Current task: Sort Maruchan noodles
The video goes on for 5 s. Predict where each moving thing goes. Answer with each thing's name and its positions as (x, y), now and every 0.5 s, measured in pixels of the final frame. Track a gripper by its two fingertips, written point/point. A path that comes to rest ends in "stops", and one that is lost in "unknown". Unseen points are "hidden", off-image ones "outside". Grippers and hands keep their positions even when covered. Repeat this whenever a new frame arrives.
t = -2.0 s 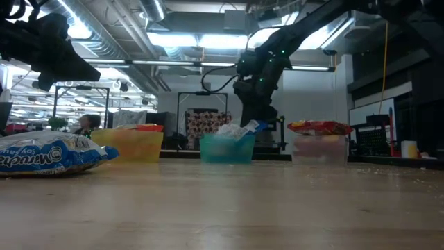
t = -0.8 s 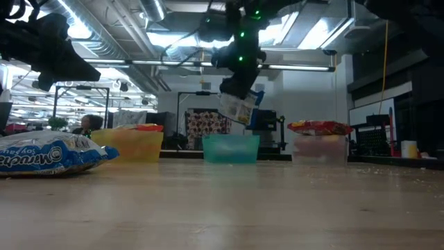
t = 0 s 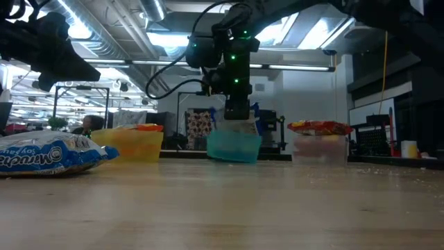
blue Maruchan noodle packet: (236, 123) (242, 127) (244, 129) (245, 129) (250, 130) (249, 130) (249, 131) (246, 129) (246, 131) stops
teal plastic bin: (234, 147) (242, 148) (246, 149) stops
robot's right gripper: (239, 116)/(239, 111) (225, 130)/(225, 122) (215, 121)/(218, 116) (219, 133)/(220, 128) (226, 123)/(229, 114) (251, 97)/(254, 96) (253, 128)/(254, 122) (227, 121)/(231, 115) (245, 118)/(247, 113) (244, 135)/(247, 128) (245, 138)/(247, 132)

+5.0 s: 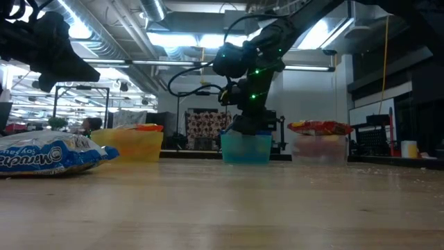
blue Maruchan noodle packet: (246, 133) (250, 125) (251, 125) (254, 128) (250, 139) stops
robot's right gripper: (245, 138)/(247, 132) (248, 119)/(248, 115) (253, 121)/(254, 118) (254, 128)/(254, 125) (241, 132)/(242, 126) (229, 119)/(234, 113) (239, 137)/(244, 131) (199, 84)/(204, 90) (146, 91)/(148, 88) (107, 127)/(111, 122) (103, 157)/(108, 149)

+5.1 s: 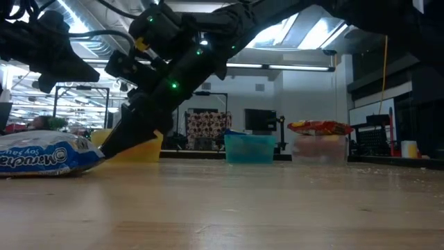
blue Maruchan noodle packet: (46, 153) (44, 156) (51, 155) (51, 155) (49, 155) (48, 155) (68, 150) (112, 141) (192, 132) (228, 136) (228, 136)
robot's right gripper: (102, 155)/(106, 148) (102, 160)/(102, 159) (120, 117)/(120, 117) (107, 120)/(111, 118) (102, 167)/(109, 160) (105, 169)/(107, 167) (120, 158)/(120, 158) (154, 119)/(154, 119) (203, 82)/(203, 82) (232, 69)/(232, 69) (223, 97)/(230, 94)

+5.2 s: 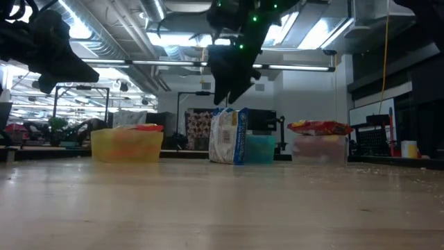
blue Maruchan noodle packet: (228, 136) (228, 136) (228, 134) (225, 115) (236, 80) (241, 113) (245, 118) (248, 122) (250, 126) stops
robot's left gripper: (99, 79)/(99, 77) (98, 92)/(99, 90) stops
robot's right gripper: (217, 104)/(230, 103) (218, 127)/(231, 125) (225, 128)/(229, 127) (218, 101)/(220, 101) (233, 75)/(234, 72) (240, 107)/(240, 104) (245, 111)/(244, 107) (254, 125)/(253, 120) (248, 124)/(247, 109) (252, 116)/(252, 103) (247, 77)/(252, 84)

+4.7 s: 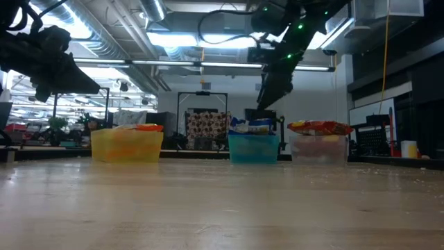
robot's left gripper: (99, 90)/(100, 88) (100, 88)/(101, 86) (97, 4)/(96, 1) (95, 25)/(93, 21) (102, 47)/(100, 43) (102, 49)/(99, 45) (101, 49)/(98, 45) (103, 50)/(100, 46) (108, 53)/(106, 49) stops
robot's right gripper: (258, 111)/(259, 103) (252, 66)/(260, 75) (277, 30)/(276, 47) (310, 34)/(306, 54) (322, 51)/(315, 71) (344, 4)/(325, 33) (358, 15)/(344, 42) (355, 42)/(339, 69) (345, 61)/(338, 84) stops

